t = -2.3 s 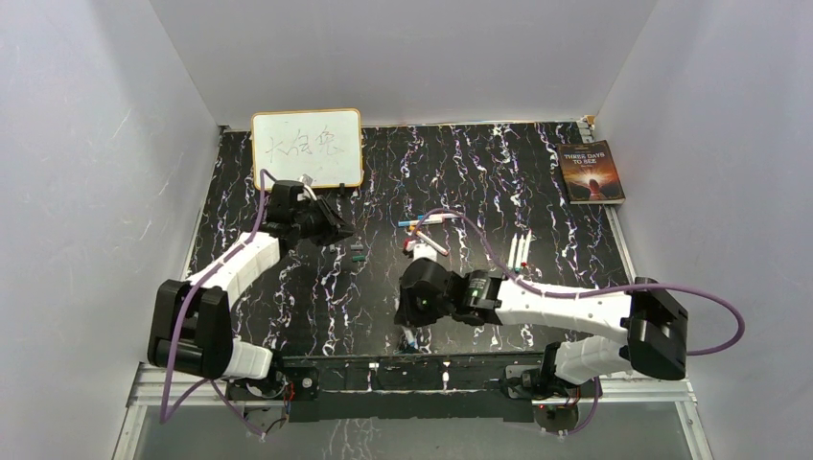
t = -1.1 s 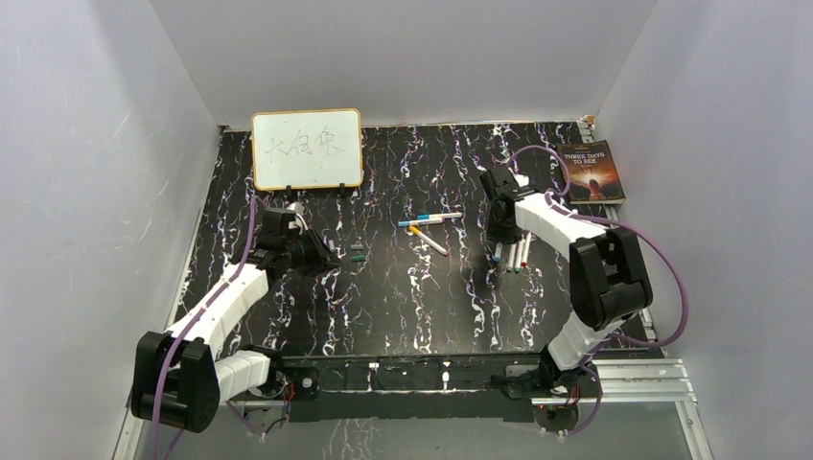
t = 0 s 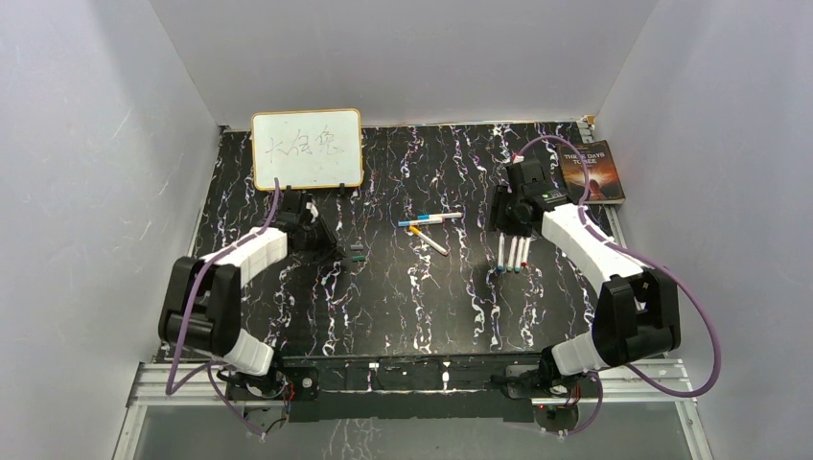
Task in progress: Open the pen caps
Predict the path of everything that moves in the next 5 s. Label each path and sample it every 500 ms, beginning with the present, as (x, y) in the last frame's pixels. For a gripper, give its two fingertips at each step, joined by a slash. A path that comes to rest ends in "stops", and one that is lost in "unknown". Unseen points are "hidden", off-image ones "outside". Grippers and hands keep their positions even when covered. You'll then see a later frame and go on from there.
white marker with yellow tip: (428, 240) (428, 240) (428, 240) (429, 250) (430, 267) (421, 273) (397, 282) (388, 286) (388, 280) (386, 284) (385, 287)
yellow pen cap: (414, 230) (414, 230) (414, 230) (416, 238) (421, 252) (413, 255) (389, 263) (380, 267) hidden hidden hidden
white marker with teal-blue tip: (440, 216) (440, 216) (440, 216) (440, 212) (442, 204) stops
teal-blue pen cap: (423, 217) (423, 217) (423, 217) (426, 210) (432, 196) (436, 188) stops
white marker with light blue tip: (420, 222) (420, 222) (420, 222) (420, 212) (420, 194) (419, 183) stops
light blue pen cap: (404, 224) (404, 224) (404, 224) (412, 212) (427, 192) (436, 180) stops
robot's left gripper: (341, 256)/(344, 254) (337, 248)/(352, 240) (324, 239)/(352, 222) (317, 254)/(346, 238) (318, 268)/(346, 252) (334, 277)/(357, 259) (363, 268)/(384, 249) (379, 260)/(398, 244) (389, 260)/(397, 253) (392, 259)/(394, 257) (392, 261)/(394, 260)
robot's right gripper: (490, 228)/(507, 232) (476, 232)/(493, 235) (443, 222)/(459, 222) (428, 240)/(446, 237) (426, 244)/(440, 240) (433, 275)/(435, 274) (409, 271)/(412, 271) (390, 290)/(393, 290) (389, 283)/(391, 283) (388, 282)/(391, 282) (380, 285)/(384, 285)

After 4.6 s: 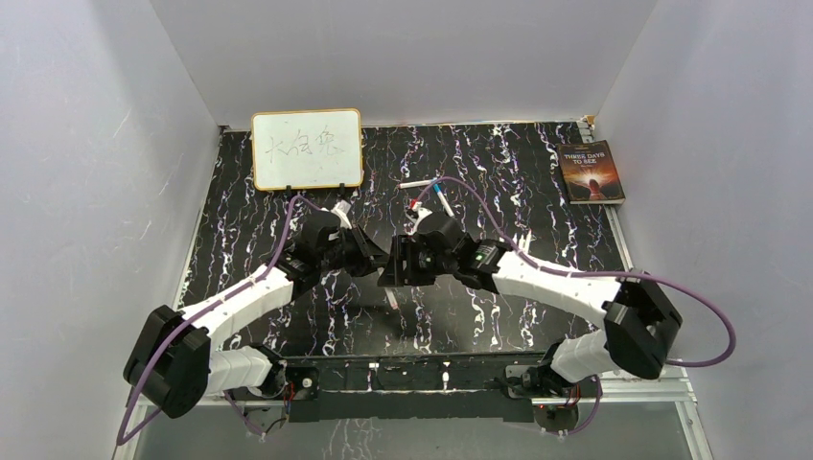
white marker with yellow tip: (386, 285) (387, 295) (414, 309) (462, 264) (493, 251) (494, 250) (494, 250) (494, 250) (494, 250) (494, 250) hidden
yellow pen cap: hidden hidden (367, 225) hidden hidden hidden (384, 254) (387, 250) (390, 247) (390, 247) hidden
white marker with teal-blue tip: (443, 200) (443, 200) (443, 200) (443, 200) (443, 200) (443, 200) (443, 200) (445, 201) (453, 213) (453, 237) (433, 267)
teal-blue pen cap: (436, 188) (436, 188) (436, 188) (436, 188) (436, 188) (436, 188) (436, 188) hidden hidden (448, 223) (427, 250)
robot's left gripper: (392, 261)/(394, 260) (394, 262)/(395, 261) (372, 208)/(374, 206) (349, 251)/(351, 250) (345, 264)/(347, 262) (343, 262)/(345, 261) (330, 265)/(354, 254) (323, 258)/(354, 245) (341, 252)/(369, 236) (387, 260)/(414, 244) (406, 264)/(431, 251)
robot's right gripper: (379, 282)/(395, 282) (381, 289)/(384, 288) (402, 323)/(405, 322) (472, 257)/(476, 258) (495, 244)/(502, 244) (487, 238)/(504, 239) (448, 207)/(465, 207) (443, 201)/(452, 200) (460, 227)/(463, 227) (434, 259)/(437, 258) (424, 278)/(426, 278)

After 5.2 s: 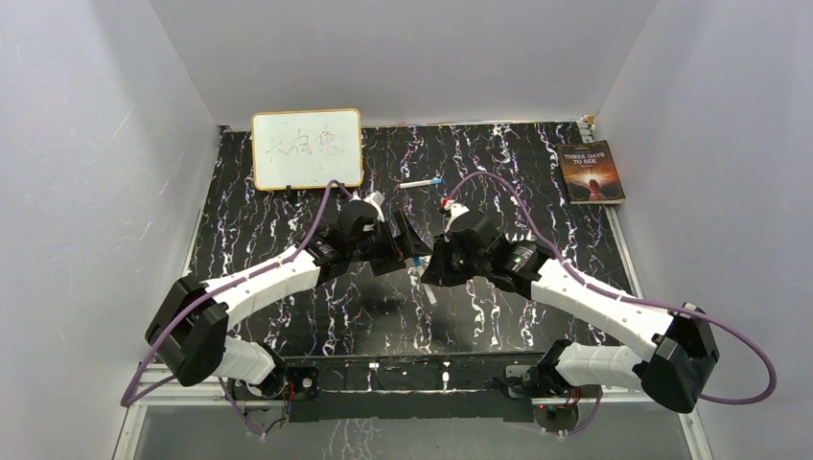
white marker with teal-blue tip: (424, 280) (424, 280) (424, 279) (424, 276) (438, 291) (483, 249) (482, 247) (471, 244) (457, 241) stops
teal-blue pen cap: (418, 262) (418, 262) hidden (412, 260) (373, 239) (357, 254) (355, 261) (363, 256) (373, 248) stops
robot's left gripper: (406, 264)/(431, 251) (423, 256)/(425, 254) (425, 256)/(428, 254) (419, 250)/(421, 248) (370, 228)/(372, 226) (354, 250)/(357, 248) (352, 258)/(358, 255) (343, 259)/(365, 247) (335, 255)/(364, 240) (334, 256)/(363, 241) (333, 263)/(362, 247)
robot's right gripper: (424, 278)/(426, 278) (423, 276)/(425, 276) (411, 279)/(426, 278) (413, 278)/(416, 278) (432, 294)/(436, 293) (491, 250)/(495, 251) (497, 242)/(509, 242) (468, 206)/(491, 207) (427, 177)/(440, 178) (412, 178)/(422, 180) (411, 204)/(421, 204)

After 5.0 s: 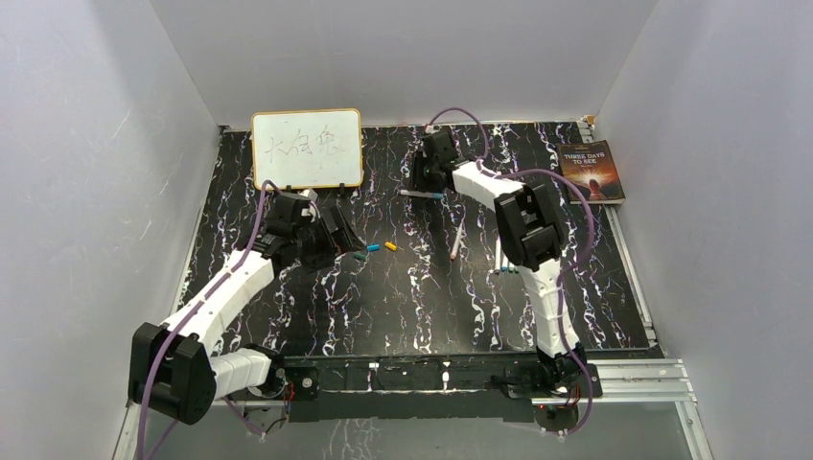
white marker with light blue tip: (422, 194) (417, 212) (413, 230) (407, 238) (405, 248) (409, 244) (405, 285) stops
light blue pen cap: (437, 196) (428, 220) (420, 244) (414, 255) (414, 265) (422, 254) (413, 297) stops
robot's left gripper: (334, 262)/(363, 246) (332, 265)/(360, 248) (330, 267)/(359, 250) (341, 268)/(366, 253) (374, 275)/(398, 263) (398, 271)/(420, 260) (393, 274)/(412, 263) (395, 279)/(412, 263) (358, 285)/(376, 266) (338, 298)/(359, 276) (349, 294)/(370, 274)
robot's right gripper: (409, 189)/(419, 190) (417, 231)/(428, 229) (409, 223)/(422, 219) (409, 226)/(411, 226) (399, 223)/(401, 224) (395, 232)/(397, 232) (403, 230)/(405, 230) (409, 231)/(410, 231) (392, 261)/(409, 259) (399, 280)/(411, 276) (397, 278)/(400, 277)

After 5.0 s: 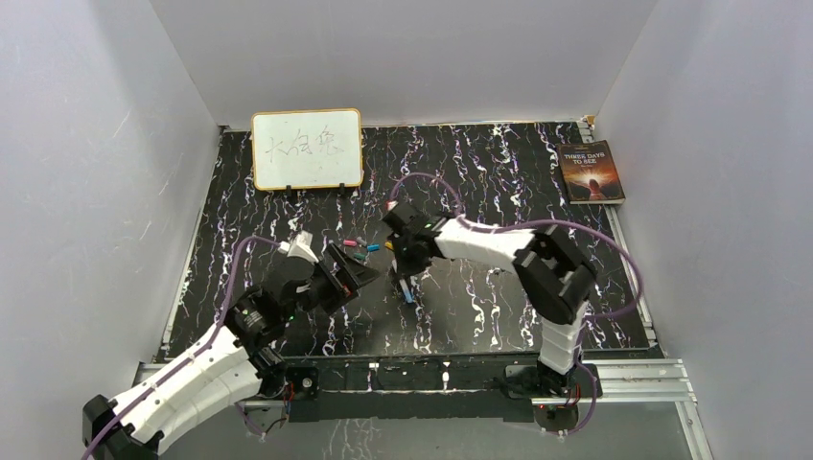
white marker with light blue tip: (403, 282) (399, 242) (393, 233) (396, 245) (398, 248) (399, 248) (407, 237) (434, 197) (467, 222) (482, 245) (486, 251)
light blue pen cap: (409, 296) (402, 262) hidden (398, 268) (400, 269) (401, 268) hidden hidden hidden hidden hidden
robot's left gripper: (357, 291)/(378, 272) (373, 280)/(395, 262) (383, 271)/(404, 254) (401, 261)/(406, 257) (407, 262)/(409, 261) (408, 261)/(411, 259) (420, 296)/(422, 295) (416, 309)/(419, 308) (389, 271)/(393, 270) (366, 262)/(369, 260) (353, 263)/(382, 250)
robot's right gripper: (400, 275)/(403, 275) (398, 234)/(400, 235) (392, 229)/(394, 230) (395, 242)/(397, 242) (388, 242)/(397, 246) (397, 240)/(399, 241) (420, 203)/(422, 204) (445, 201)/(447, 202) (475, 230)/(478, 231) (487, 241)/(491, 241) (475, 246)/(502, 249)

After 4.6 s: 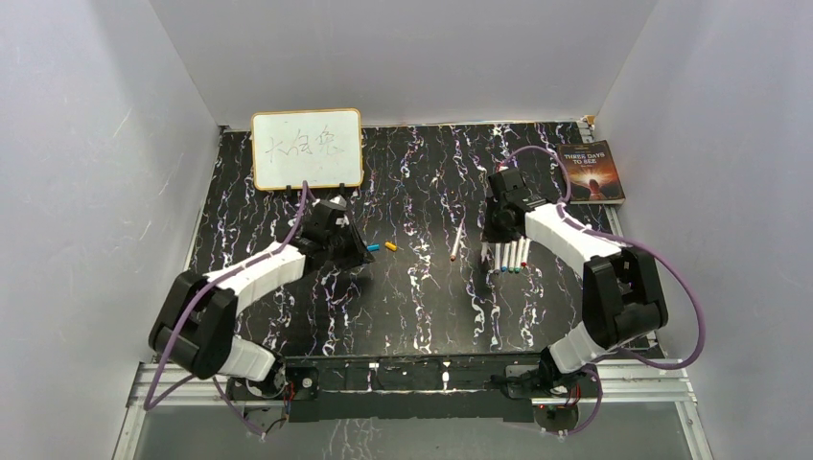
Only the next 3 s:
robot's left gripper: (369, 260)/(372, 258) (354, 263)/(383, 251) (332, 247)/(364, 235) (289, 246)/(326, 242) (270, 245)/(305, 241) (268, 239)/(302, 236) (269, 236)/(303, 233)
robot's right gripper: (487, 239)/(490, 239) (477, 244)/(501, 247) (473, 232)/(510, 236) (507, 220)/(547, 227) (517, 225)/(555, 234) (526, 222)/(563, 233) (518, 223)/(555, 229)

